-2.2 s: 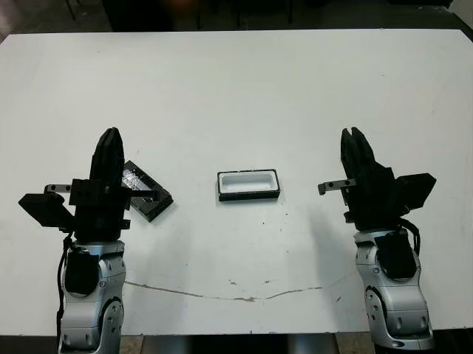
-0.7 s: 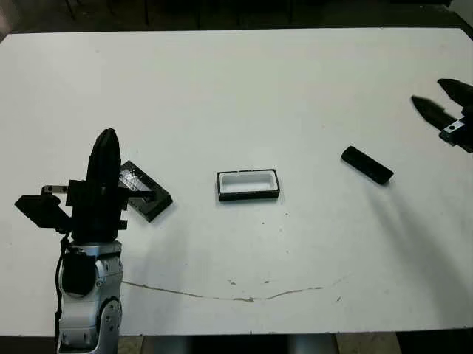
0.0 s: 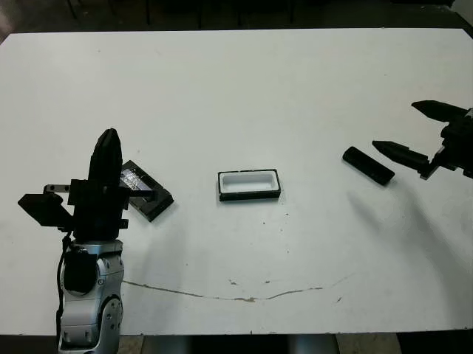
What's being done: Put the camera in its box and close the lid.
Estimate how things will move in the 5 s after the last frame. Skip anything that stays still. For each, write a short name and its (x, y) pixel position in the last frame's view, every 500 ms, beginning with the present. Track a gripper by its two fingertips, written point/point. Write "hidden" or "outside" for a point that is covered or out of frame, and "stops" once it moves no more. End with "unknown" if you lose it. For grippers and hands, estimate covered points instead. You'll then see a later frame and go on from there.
small black camera: (368, 165) (368, 165) (368, 165) (368, 165) (368, 165) (368, 165) (368, 165) (356, 169) (326, 162) (297, 155) (268, 148)
right gripper: (372, 142)/(412, 104) (359, 152)/(395, 117) (348, 165)/(381, 134) (345, 181)/(379, 150) (344, 186)/(378, 156) (345, 183)/(383, 156) (350, 179)/(372, 162) (350, 180)/(363, 167) (325, 173)/(333, 157) (299, 166)/(302, 147) (273, 159)/(272, 137)

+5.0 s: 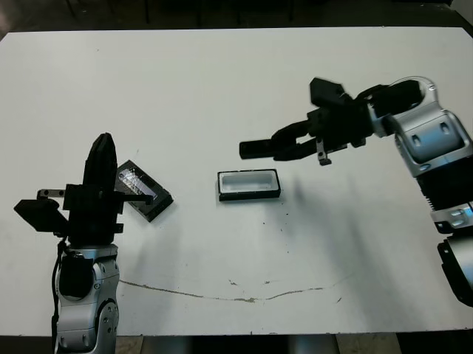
small black camera: (268, 148) (265, 157) (262, 165) (259, 174) (256, 178) (249, 180) stops
left gripper: (103, 133)/(109, 133) (104, 135)/(110, 134) (105, 136)/(111, 136) (106, 138)/(112, 137) (106, 139)/(111, 138) (107, 140)/(112, 139) (107, 140)/(112, 139) (107, 140)/(113, 139) (108, 140)/(113, 139) (86, 137)/(93, 138) (56, 155)/(63, 156)
right gripper: (273, 159)/(272, 137) (271, 166)/(269, 146) (270, 174)/(266, 154) (268, 182)/(263, 163) (264, 186)/(260, 165) (257, 187)/(252, 167) (253, 186)/(247, 165) (259, 158)/(265, 123) (271, 112)/(295, 54) (299, 125)/(327, 92) (322, 126)/(332, 115)

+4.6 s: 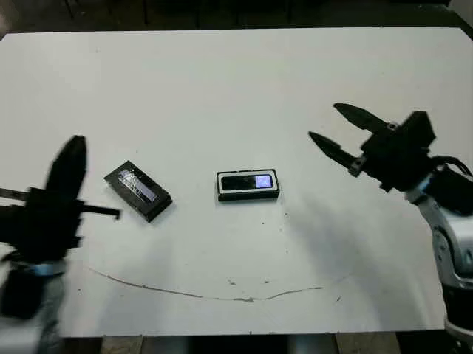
black box lid: (139, 191) (139, 191) (139, 191) (139, 191) (143, 189) (155, 186) (161, 185) (166, 187) (172, 190) (177, 192) (178, 192)
left gripper: (76, 136)/(83, 136) (51, 159)/(58, 161) (79, 184)/(85, 186) (97, 194)/(102, 197) (111, 187)/(116, 190) (130, 176)/(135, 178) (140, 159)/(144, 162) (154, 154)/(158, 157) (168, 152)/(172, 155) (180, 152)/(184, 155) (164, 116)/(170, 119)
right gripper: (308, 132)/(333, 105) (325, 124)/(331, 117) (327, 118)/(334, 111) (329, 112)/(335, 106) (327, 110)/(333, 104) (326, 110)/(332, 103) (325, 112)/(331, 105) (324, 113)/(330, 107) (323, 115)/(329, 108) (321, 117)/(327, 111) (320, 121)/(326, 114)

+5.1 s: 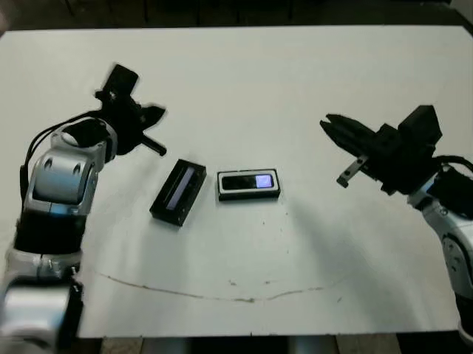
black box lid: (178, 192) (178, 192) (178, 192) (178, 192) (178, 192) (178, 192) (179, 192) (174, 190) (179, 188) (179, 163) (188, 106)
left gripper: (160, 107)/(166, 111) (149, 134)/(167, 142) (141, 159)/(171, 170) (146, 173)/(188, 187) (151, 186)/(200, 202) (150, 188)/(198, 202) (155, 191)/(201, 204) (156, 191)/(194, 201) (160, 187)/(191, 202) (157, 161)/(187, 182) (163, 103)/(194, 128)
right gripper: (320, 122)/(326, 115) (319, 126)/(325, 119) (318, 130)/(324, 124) (315, 135)/(321, 129) (314, 137)/(320, 130) (314, 138)/(320, 131) (314, 139)/(320, 132) (314, 140)/(319, 134) (314, 141)/(319, 135) (315, 139)/(321, 133) (317, 137)/(323, 131)

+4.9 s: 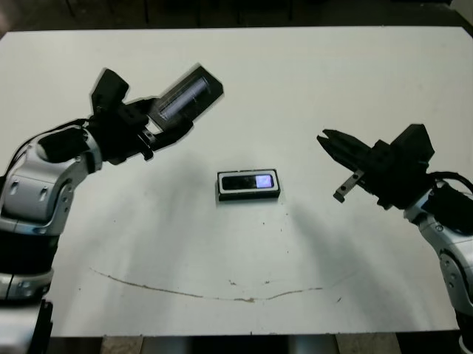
black box lid: (186, 100) (199, 129) (211, 153) (217, 162) (222, 171) (228, 179) (238, 180) (253, 182) stops
left gripper: (160, 98)/(193, 123) (175, 121)/(200, 149) (189, 142)/(206, 172) (195, 152)/(211, 183) (202, 161)/(216, 193) (209, 169)/(221, 202) (219, 168)/(229, 203) (235, 167)/(242, 203) stops

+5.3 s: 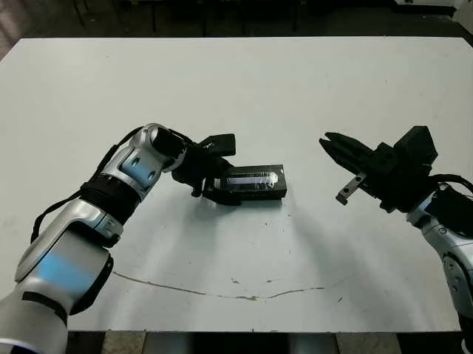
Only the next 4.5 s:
left gripper: (234, 167)/(241, 204) (246, 165)/(247, 211) (222, 164)/(224, 210) (167, 163)/(173, 211) (146, 137)/(165, 173) (191, 112)/(214, 120) (238, 148)/(245, 148) (245, 167)/(252, 168) (208, 146)/(215, 147) (112, 93)/(119, 93)
right gripper: (319, 139)/(325, 133) (319, 139)/(325, 133) (319, 139)/(325, 133) (318, 139)/(324, 133) (316, 140)/(322, 133) (319, 139)/(325, 132) (323, 136)/(330, 130) (322, 136)/(328, 130) (323, 131)/(329, 126) (329, 117)/(336, 113)

